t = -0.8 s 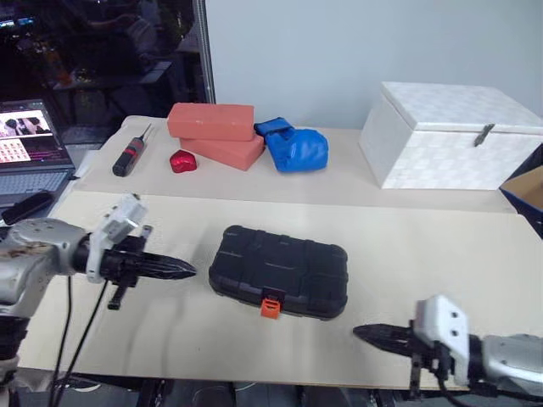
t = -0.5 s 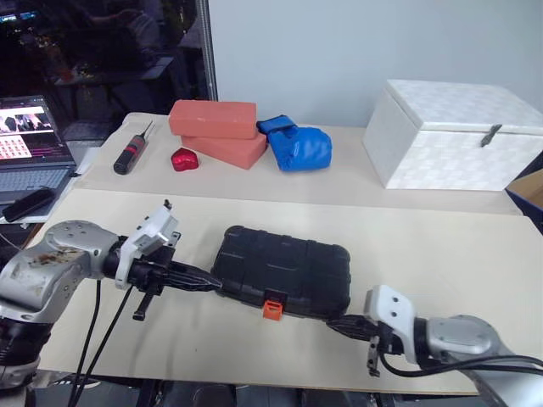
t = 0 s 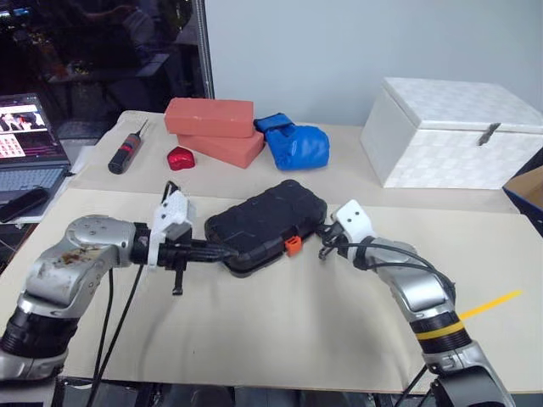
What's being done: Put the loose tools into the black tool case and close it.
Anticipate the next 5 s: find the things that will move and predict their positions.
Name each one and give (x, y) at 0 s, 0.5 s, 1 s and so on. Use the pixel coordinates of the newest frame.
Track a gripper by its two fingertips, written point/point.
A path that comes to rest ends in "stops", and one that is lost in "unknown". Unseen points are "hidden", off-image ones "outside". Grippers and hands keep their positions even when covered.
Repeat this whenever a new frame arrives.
black tool case with orange latch: (266, 227) (266, 229) (266, 230) (266, 230) (263, 230) (260, 229) (259, 229) (259, 229) (256, 228) (251, 227) (251, 227)
left gripper: (238, 252)/(237, 255) (243, 252)/(241, 255) (244, 252)/(243, 255) (244, 252)/(242, 255) (245, 251)/(243, 255) (247, 250)/(246, 254) (249, 250)/(247, 254) (251, 251)/(249, 254) (252, 250)/(250, 254) (256, 251)/(254, 254) (260, 252)/(259, 256)
right gripper: (312, 230)/(316, 226) (303, 253)/(313, 245) (292, 261)/(305, 252) (289, 260)/(296, 256) (287, 252)/(290, 250) (283, 240)/(286, 237) (282, 241)/(285, 239) (287, 251)/(289, 248) (285, 249)/(287, 246) (283, 239)/(285, 237) (285, 234)/(286, 231)

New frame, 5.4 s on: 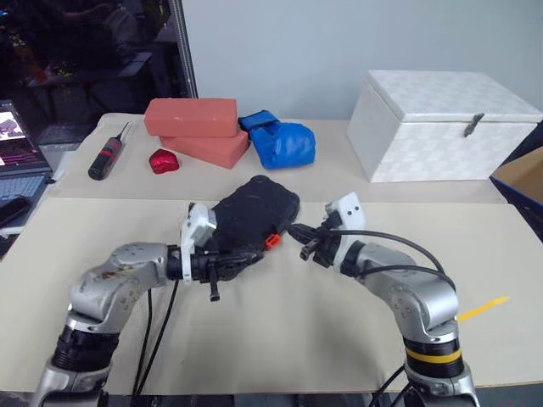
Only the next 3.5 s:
left gripper: (264, 254)/(263, 257) (255, 232)/(254, 235) (244, 230)/(244, 233) (246, 232)/(245, 236) (247, 233)/(247, 237) stops
right gripper: (286, 229)/(288, 226) (282, 243)/(284, 241) (270, 251)/(272, 248) (270, 248)/(272, 246) (279, 248)/(282, 246) (283, 246)/(286, 244) (271, 238)/(274, 236) (258, 231)/(260, 228)

